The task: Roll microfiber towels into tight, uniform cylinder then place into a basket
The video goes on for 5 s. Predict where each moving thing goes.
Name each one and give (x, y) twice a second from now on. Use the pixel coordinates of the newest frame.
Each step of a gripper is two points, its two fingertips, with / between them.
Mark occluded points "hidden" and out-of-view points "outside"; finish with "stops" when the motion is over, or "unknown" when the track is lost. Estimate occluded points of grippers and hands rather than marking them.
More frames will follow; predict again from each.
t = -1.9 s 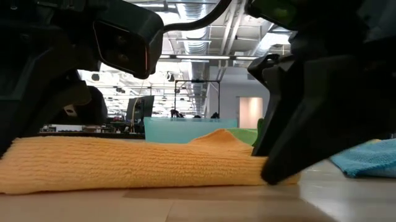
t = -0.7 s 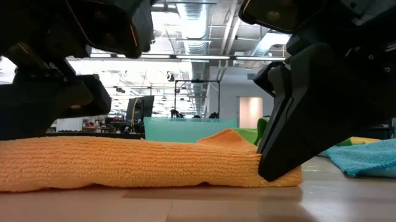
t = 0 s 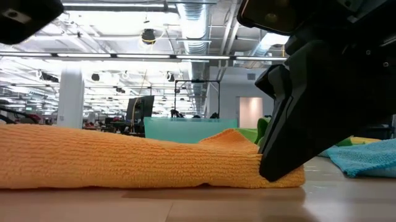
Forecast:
orange microfiber towel: (142, 160) (142, 161) (140, 157) (147, 161) (154, 165) (171, 161) (190, 138) (154, 153) (121, 144) (108, 141) (108, 141)
robot's left gripper: outside (10, 168)/outside (41, 135)/outside (55, 134)/(7, 162) (53, 174)/(13, 202) (8, 165)/(5, 166) outside (20, 164)/(20, 163) outside outside outside
robot's right gripper: (276, 181)/(275, 180) (275, 183)/(275, 182) (281, 186)/(280, 185) (287, 189)/(286, 188) (289, 190)/(288, 189) (347, 205)/(342, 204) outside/(392, 51) (298, 146)/(297, 147) (287, 158)/(285, 164) (319, 18)/(265, 61) (193, 62)/(178, 70)

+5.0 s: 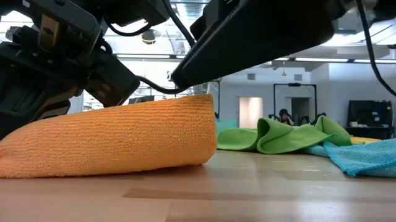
orange microfiber towel: (108, 141) (108, 144) (105, 154) (104, 153) (100, 151) (97, 148) (99, 149) (98, 148) (100, 150) (103, 153) (106, 155)
robot's left gripper: outside outside outside outside outside (12, 91)/outside (8, 152)/outside (19, 86)/outside (43, 132)/(9, 142) (18, 165)/outside (15, 168)/outside
robot's right gripper: (193, 62)/(178, 70) (193, 89)/(181, 94) (191, 138)/(183, 137) (186, 173)/(181, 168) (192, 178)/(186, 173) (197, 182)/(191, 177) (196, 182)/(190, 176) (196, 182)/(190, 176) (196, 182)/(190, 176) (190, 170)/(186, 166) (203, 164)/(197, 161)

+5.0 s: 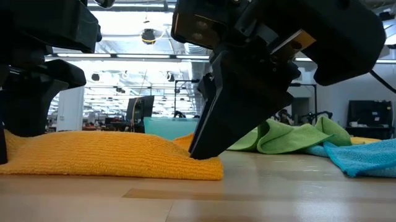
orange microfiber towel: (106, 155) (111, 149) (111, 147) (109, 154) (101, 149) (96, 145) (97, 145) (104, 152) (115, 157) (122, 154) (130, 153)
robot's left gripper: (15, 168)/outside (16, 168)/outside (16, 169)/outside (18, 169)/outside (22, 138)/outside outside (27, 121)/outside (33, 149)/(2, 172) outside outside outside
robot's right gripper: (203, 164)/(197, 161) (233, 132)/(217, 132) (182, 84)/(168, 81) (180, 173)/(172, 154) (187, 185)/(184, 177) (187, 184)/(186, 181) (188, 185)/(187, 183) (191, 187)/(190, 185) (192, 184)/(190, 183) (223, 93)/(214, 103) (215, 114)/(212, 119)

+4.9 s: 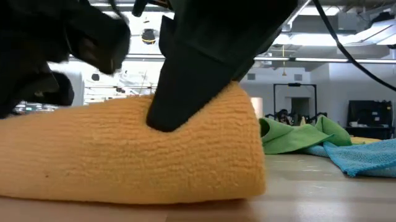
orange microfiber towel: (127, 151) (141, 163) (138, 159) (132, 151) (120, 137) (116, 136) (111, 147) (106, 154) (105, 155) (102, 151) (101, 149)
robot's right gripper: (211, 98)/(206, 106) (242, 153)/(231, 161) (239, 165)/(234, 167) (245, 160)/(239, 159) (274, 135)/(258, 140) outside/(242, 39) (190, 113)/(175, 108) (193, 162)/(188, 153) (199, 172)/(194, 163) (202, 176)/(197, 166) (203, 177)/(198, 167)

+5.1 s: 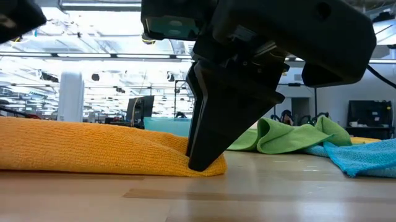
orange microfiber towel: (101, 149) (105, 150) (108, 152) (110, 152) (111, 151) (111, 150) (111, 151) (110, 153) (106, 153) (98, 152) (101, 156)
robot's left gripper: outside (36, 119)/outside (46, 159)/(25, 169) (24, 169)/outside (18, 173)/outside (18, 173)/outside (18, 173)/outside (17, 173)/outside (20, 161)/outside (19, 151)/outside (19, 168)/outside
robot's right gripper: (203, 177)/(198, 167) (204, 178)/(199, 169) (207, 178)/(200, 169) (221, 147)/(212, 142) (240, 74)/(227, 71) (218, 115)/(207, 106) (208, 131)/(191, 117) (208, 181)/(193, 157) (198, 172)/(197, 170) (185, 178)/(184, 176) (190, 182)/(188, 181)

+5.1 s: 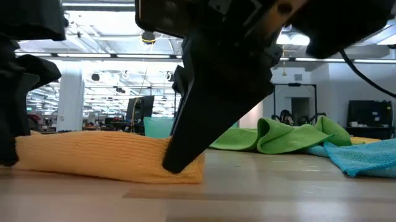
orange microfiber towel: (103, 157) (107, 157) (111, 157) (111, 160) (110, 161) (102, 149) (100, 145) (100, 145) (100, 145) (100, 145) (98, 148)
robot's left gripper: (1, 177)/outside outside outside outside outside outside outside stops
robot's right gripper: (188, 183)/(186, 182) (193, 169)/(191, 171) (248, 140)/(240, 148) (241, 158)/(236, 163) (226, 158)/(208, 179) (321, 151)/(280, 161) (357, 170)/(316, 163) (342, 86)/(314, 96) (299, 84)/(250, 94) (215, 55)/(188, 73) (193, 138)/(172, 130)

